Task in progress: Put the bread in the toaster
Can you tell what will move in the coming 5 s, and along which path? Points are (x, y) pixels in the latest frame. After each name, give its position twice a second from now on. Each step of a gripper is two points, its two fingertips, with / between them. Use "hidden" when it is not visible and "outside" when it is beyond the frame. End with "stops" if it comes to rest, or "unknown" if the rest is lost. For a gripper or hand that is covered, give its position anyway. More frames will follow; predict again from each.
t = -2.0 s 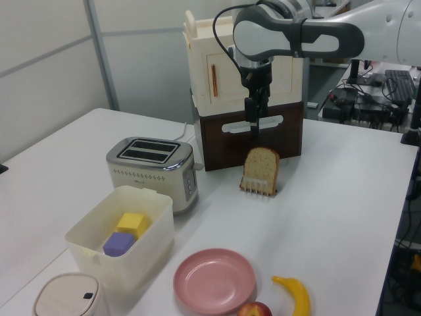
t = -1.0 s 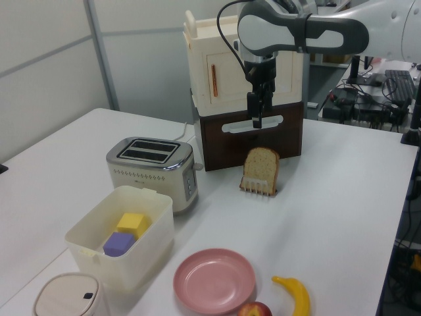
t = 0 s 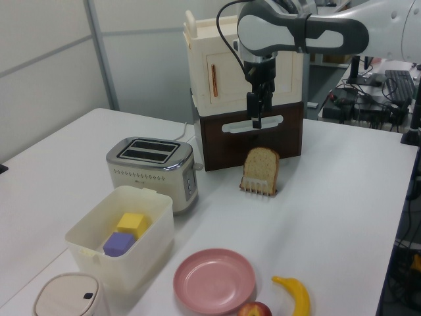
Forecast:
slice of bread: (260, 171) (260, 171) (260, 171) (260, 171) (260, 171) (260, 171) (260, 171) (259, 170) (248, 155) (219, 130) (183, 110)
gripper: (267, 112)/(257, 127) (267, 112)/(257, 128) (265, 114)/(255, 130) (268, 113)/(258, 129) (286, 105)/(273, 120) (283, 131)/(268, 143) (274, 146)/(261, 156) (268, 153)/(266, 154) (256, 140)/(254, 141) (233, 112)/(231, 112) (194, 93)/(193, 94)

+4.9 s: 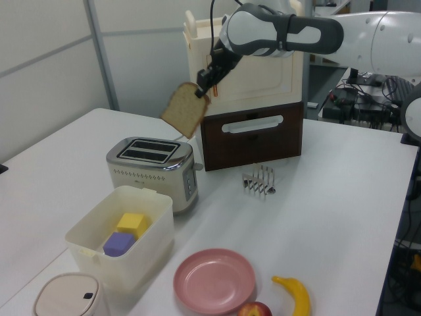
slice of bread: (186, 109) (167, 111) (157, 118) (162, 127) (164, 131) (161, 135) (159, 137) (159, 137) (159, 137) (159, 137) (155, 146)
gripper: (201, 96)/(200, 97) (173, 88)/(171, 89) (172, 105)/(170, 106) (177, 114)/(175, 116) (179, 119)/(176, 122) (186, 107)/(174, 117) (213, 109)/(202, 121) (216, 114)/(205, 126) (202, 117)/(190, 130) (194, 121)/(180, 135) (175, 129)/(161, 141)

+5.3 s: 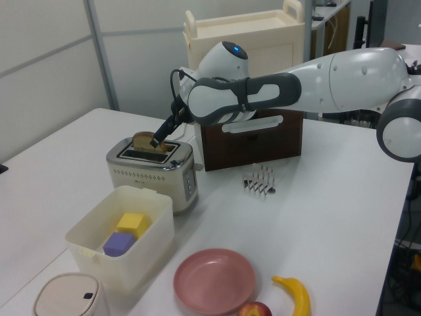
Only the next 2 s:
gripper: (168, 131)/(154, 144) (168, 122)/(153, 134) (183, 122)/(170, 134) (218, 124)/(210, 137) (241, 126)/(233, 139)

